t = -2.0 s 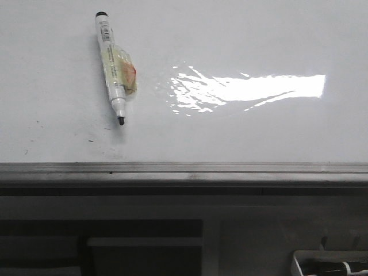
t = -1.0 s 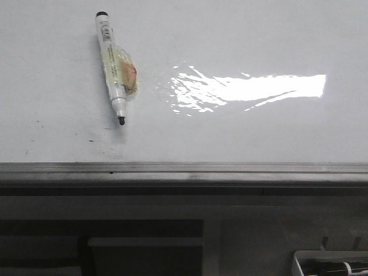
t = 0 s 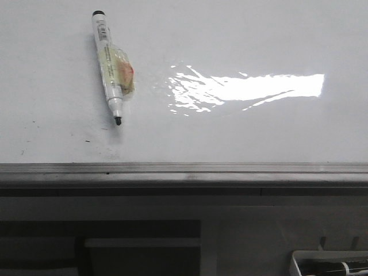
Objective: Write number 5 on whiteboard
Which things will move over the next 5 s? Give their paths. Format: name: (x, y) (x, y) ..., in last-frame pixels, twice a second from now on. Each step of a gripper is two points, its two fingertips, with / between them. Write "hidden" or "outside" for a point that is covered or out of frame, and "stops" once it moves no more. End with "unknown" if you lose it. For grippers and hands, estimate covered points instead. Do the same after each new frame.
white marker with taped magnet: (111, 68) (112, 69) (114, 69) (114, 69) (144, 69) (137, 134) (165, 137) (172, 114) (184, 68) (201, 29) (237, 17)
left gripper: outside outside (74, 72)/(39, 92) (138, 97)/(105, 112) (138, 131)/(118, 126) (94, 204)/(94, 161) (123, 204)/(125, 157) (108, 168)/(106, 131) (63, 91)/(53, 79) (28, 29)/(11, 37) outside
right gripper: outside outside outside outside outside (279, 56)/(286, 38) (147, 122)/(154, 87) (138, 108)/(147, 83) (161, 55)/(169, 37) (187, 11)/(194, 1) (224, 3)/(230, 0)

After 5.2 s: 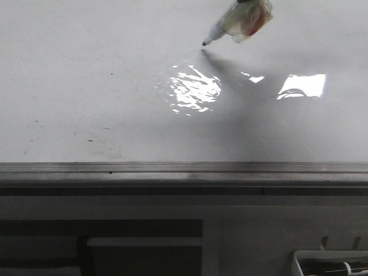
white marker with taped magnet: (251, 12) (237, 46) (255, 65) (263, 66) (237, 46) (239, 31) (272, 20) (309, 4) (273, 72) (220, 94) (181, 95)
left gripper: outside outside outside outside outside outside outside outside (5, 57)/(0, 40) (95, 109)/(84, 71) (158, 152)/(141, 93)
right gripper: (239, 0)/(244, 0) (223, 30)/(229, 18) (242, 49)/(248, 36) (250, 50)/(256, 36) (225, 27)/(231, 16) (228, 12)/(234, 2) (262, 5)/(268, 1) outside (246, 71)/(252, 47) (197, 80)/(202, 50) (153, 82)/(157, 49)

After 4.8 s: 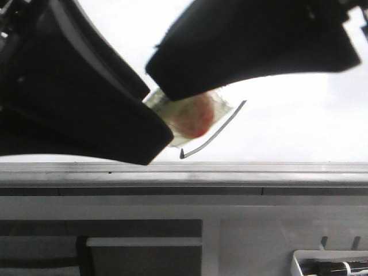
white marker with taped magnet: (187, 98) (172, 92) (158, 86) (158, 88) (158, 89) (160, 90) (117, 36) (128, 60) (132, 64) (135, 64) (137, 65)
left gripper: (162, 148)/(147, 95) (152, 158)/(133, 91) (141, 168)/(120, 86) (137, 160)/(117, 89) (133, 151)/(114, 92) (133, 154)/(114, 93) (131, 95)/(103, 89) (144, 104)/(115, 103) (151, 100)/(118, 103) (157, 91)/(118, 98) (154, 67)/(103, 82)
right gripper: (160, 86)/(164, 53) (144, 76)/(147, 42) (128, 66)/(131, 32) (126, 68)/(129, 32) (124, 70)/(127, 33) (124, 69)/(127, 33) outside outside outside outside outside

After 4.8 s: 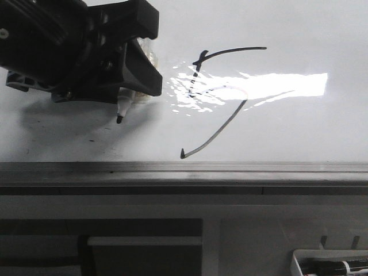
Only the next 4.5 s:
left gripper: (161, 86)/(118, 95) (143, 39)/(80, 64) outside outside outside outside outside outside outside outside

